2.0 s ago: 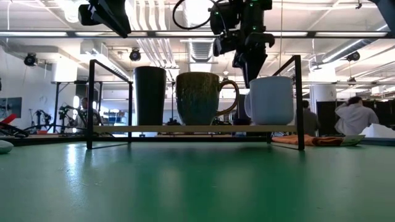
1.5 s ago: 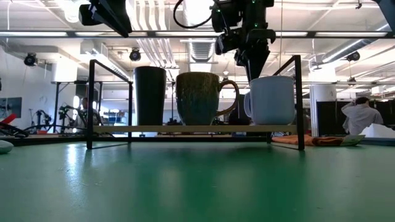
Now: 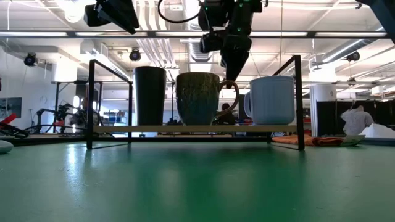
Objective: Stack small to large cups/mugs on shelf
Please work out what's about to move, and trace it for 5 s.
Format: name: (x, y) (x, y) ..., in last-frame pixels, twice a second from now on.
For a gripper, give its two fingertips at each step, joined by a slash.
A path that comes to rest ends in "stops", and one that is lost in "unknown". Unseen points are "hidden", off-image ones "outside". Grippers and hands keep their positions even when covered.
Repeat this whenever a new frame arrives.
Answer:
robot's right gripper: (227, 88)/(227, 88) (228, 85)/(228, 85) (219, 79)/(219, 79) (213, 76)/(213, 76) (186, 26)/(186, 26) (184, 71)/(184, 71) (196, 83)/(196, 83) (203, 83)/(203, 83) (208, 78)/(208, 78) (235, 53)/(235, 53) (269, 70)/(269, 70)

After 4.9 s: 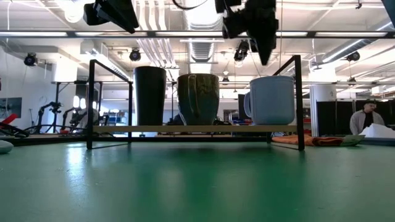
pale blue-white mug: (271, 101) (271, 101) (271, 101) (270, 101) (266, 101) (261, 102) (256, 99) (252, 100) stops
robot's right gripper: (264, 65)/(264, 65) (255, 78)/(255, 78) (258, 71)/(259, 73) (255, 73)/(257, 78) (258, 86)/(259, 88) (264, 86)/(263, 86) (265, 82)/(265, 82) (262, 80)/(257, 82) (261, 61)/(259, 63) (260, 63)/(262, 65) (233, 45)/(233, 48)

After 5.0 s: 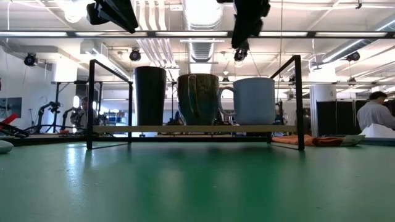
pale blue-white mug: (251, 101) (251, 101) (251, 101) (253, 101) (260, 101) (265, 101) (263, 102) (260, 101) stops
robot's left gripper: (134, 30)/(136, 26) (134, 30)/(136, 26) (134, 30)/(136, 27) (134, 30)/(136, 27) (134, 30)/(136, 27) (134, 31)/(136, 27) (135, 32)/(138, 28) (136, 32)/(139, 28) (136, 32)/(139, 28) (135, 32)/(135, 29) (125, 33)/(124, 31)
robot's right gripper: (233, 45)/(233, 48) (226, 71)/(224, 74) (226, 80)/(224, 82) (229, 88)/(226, 89) (235, 91)/(232, 92) (241, 93)/(238, 93) (245, 93)/(241, 93) (244, 91)/(237, 91) (239, 70)/(231, 71) (212, 40)/(223, 47) (231, 75)/(245, 78)

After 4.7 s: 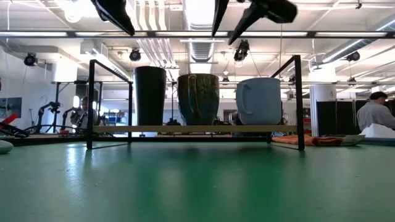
robot's left gripper: (133, 33)/(132, 31) (119, 26)/(118, 24) (97, 29)/(95, 28) (71, 37)/(68, 36) (50, 28)/(42, 24) outside outside (241, 57)/(241, 55) (242, 82)/(242, 81) (241, 85)/(240, 84) (241, 86)/(241, 85)
robot's right gripper: (214, 38)/(227, 45) (239, 88)/(254, 91) (208, 84)/(220, 88) (202, 75)/(210, 78) (204, 22)/(209, 24) outside outside outside (276, 29)/(277, 30) (256, 51)/(258, 52) (258, 71)/(259, 71)

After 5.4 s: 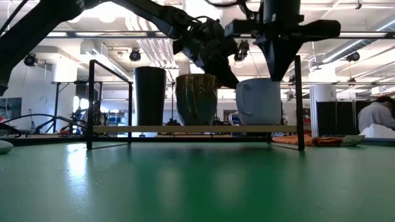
robot's left gripper: (240, 86)/(240, 86) (240, 86)/(240, 86) (240, 87)/(239, 86) (239, 82)/(239, 81) (239, 81)/(239, 80) (226, 64)/(226, 63) (205, 7)/(204, 5) (203, 10)/(202, 8) (201, 23)/(200, 22) (191, 51)/(190, 50) (168, 86)/(167, 85)
robot's right gripper: (275, 82)/(276, 82) (272, 85)/(274, 85) (280, 81)/(282, 81) (278, 80)/(280, 80) (276, 75)/(277, 75) (271, 82)/(272, 82) (272, 90)/(273, 89) (268, 91)/(270, 91) (267, 91)/(269, 90) (266, 77)/(267, 77) (264, 61)/(265, 61)

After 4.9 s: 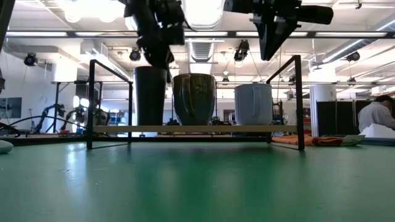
green-brown glazed mug: (194, 99) (195, 99) (200, 99) (206, 98) stops
robot's left gripper: (168, 81)/(168, 81) (175, 84)/(174, 84) (182, 86)/(182, 85) (175, 74)/(174, 74) (137, 66)/(136, 66) (110, 66)/(110, 65) (122, 80)/(121, 80) (130, 82)/(129, 81) (147, 44)/(146, 43) outside outside
robot's right gripper: (264, 61)/(265, 61) (264, 61)/(265, 61) (264, 61)/(266, 61) (268, 59)/(269, 59) (267, 56)/(269, 57) (267, 56)/(268, 56) (267, 56)/(268, 56) (267, 56)/(269, 56) outside outside outside

